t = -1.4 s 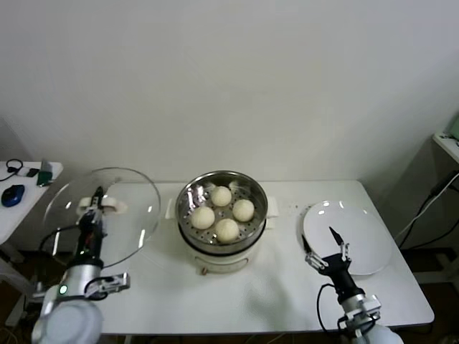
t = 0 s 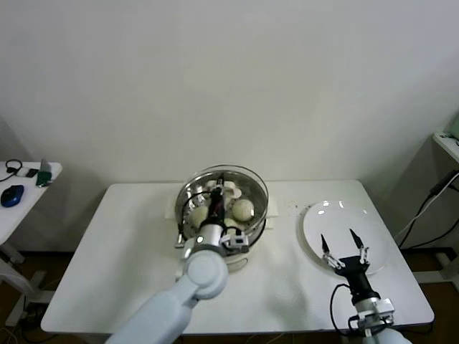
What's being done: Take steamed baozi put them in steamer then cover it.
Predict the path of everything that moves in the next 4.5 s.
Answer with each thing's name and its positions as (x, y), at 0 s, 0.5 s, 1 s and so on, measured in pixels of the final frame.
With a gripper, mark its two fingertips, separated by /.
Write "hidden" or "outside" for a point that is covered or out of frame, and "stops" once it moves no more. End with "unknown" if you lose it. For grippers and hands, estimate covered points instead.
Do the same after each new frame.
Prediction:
robot's left gripper: (221, 174)/(222, 176) (221, 177)/(221, 179) (222, 180)/(222, 182) (224, 181)/(224, 183) (222, 181)/(222, 186) (214, 175)/(217, 192) (198, 177)/(207, 199) (133, 185)/(160, 201) (101, 220)/(134, 225) (88, 234)/(120, 235)
robot's right gripper: (351, 229)/(321, 234) (353, 227)/(323, 231) (353, 225)/(324, 230) (353, 226)/(324, 230) (352, 227)/(323, 231) (350, 227)/(321, 231) (350, 227)/(321, 230) (349, 231)/(320, 235) (346, 235)/(317, 240) (346, 237)/(318, 241)

